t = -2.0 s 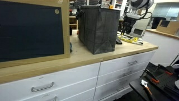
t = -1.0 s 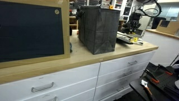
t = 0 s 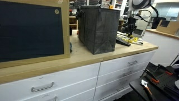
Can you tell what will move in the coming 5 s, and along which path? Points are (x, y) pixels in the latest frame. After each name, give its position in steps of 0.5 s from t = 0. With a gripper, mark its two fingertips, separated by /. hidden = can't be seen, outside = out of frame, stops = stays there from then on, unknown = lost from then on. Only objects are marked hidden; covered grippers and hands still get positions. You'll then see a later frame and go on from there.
black keyboard: (117, 40) (113, 38) (112, 34) (115, 36) (117, 38) (117, 37) (116, 36) (115, 34) (116, 38) stops
yellow T-handle hex key: (129, 38) (123, 35) (123, 29) (126, 32) (129, 34) (128, 33) (128, 32) (126, 30) (127, 35) stops
gripper: (130, 36)/(129, 36) (124, 33)/(123, 33) (125, 29)/(124, 28) (128, 33)/(127, 33) (130, 34)/(129, 34) (130, 34)/(129, 34) (128, 31)/(127, 31) (128, 29)/(126, 29) (128, 34)/(127, 35) stops

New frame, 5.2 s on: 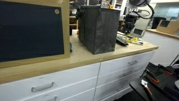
black keyboard: (116, 39) (116, 39) (116, 38) (115, 37) (113, 36) (116, 37) (117, 37) stops
yellow T-handle hex key: (127, 36) (125, 36) (125, 36) (125, 35) (124, 33) (128, 34) (129, 32) (128, 31) (128, 31) (127, 30) (129, 29)
gripper: (127, 35)/(126, 35) (125, 35)/(124, 35) (126, 35)/(125, 35) (126, 32)/(124, 32) (125, 31)/(124, 30) (129, 32)/(127, 32) (130, 31)/(129, 31) (127, 31)/(126, 31) (126, 31)/(126, 31) (126, 29)/(127, 29) (127, 28)/(129, 27)

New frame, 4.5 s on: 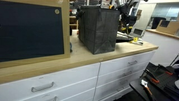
black keyboard: (117, 38) (117, 37) (116, 34) (114, 31) (112, 32) (114, 32) (117, 33) (117, 33) (117, 33) (118, 34) (121, 39)
yellow T-handle hex key: (127, 30) (129, 29) (129, 27) (127, 27) (123, 28) (126, 28) (129, 28) (129, 29) (129, 30) (131, 30) (132, 33)
gripper: (126, 29)/(127, 29) (127, 28)/(129, 28) (130, 25)/(130, 24) (127, 25)/(127, 25) (123, 27)/(122, 27) (127, 27)/(127, 27) (129, 26)/(129, 26) (130, 26)/(130, 26) (130, 29)/(130, 29) (131, 28)/(130, 28) (134, 35)/(133, 35)

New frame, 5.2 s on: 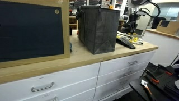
yellow T-handle hex key: (132, 35) (130, 29) (132, 26) (132, 26) (131, 27) (131, 29) (131, 32) (128, 35) (124, 37) stops
gripper: (133, 34)/(132, 35) (131, 27)/(130, 27) (132, 25)/(131, 25) (134, 22)/(133, 23) (132, 24)/(131, 24) (132, 26)/(131, 26) (133, 30)/(131, 30) (130, 34)/(127, 35) (129, 33)/(123, 34) (138, 29)/(131, 29) (144, 34)/(137, 35)

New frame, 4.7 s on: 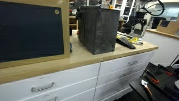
black keyboard: (122, 41) (122, 41) (122, 41) (122, 41) (121, 41) (121, 41) (120, 41) (119, 41) stops
gripper: (141, 30)/(133, 30) (145, 36)/(139, 37) (142, 39)/(141, 39) (137, 41)/(137, 41) (134, 43)/(134, 43) (131, 44)/(131, 44) (130, 44)/(130, 44) (128, 43)/(128, 43) (126, 42)/(126, 42) (126, 40)/(126, 40) (124, 36)/(124, 36)

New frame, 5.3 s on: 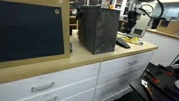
gripper: (128, 33)/(128, 33) (139, 22)/(139, 22) (137, 25)/(137, 25) (131, 38)/(131, 38) (128, 45)/(128, 45) (125, 48)/(125, 48) (124, 47)/(124, 47) (125, 45)/(125, 45) (123, 43)/(123, 43) (128, 34)/(128, 34) (140, 27)/(140, 27)

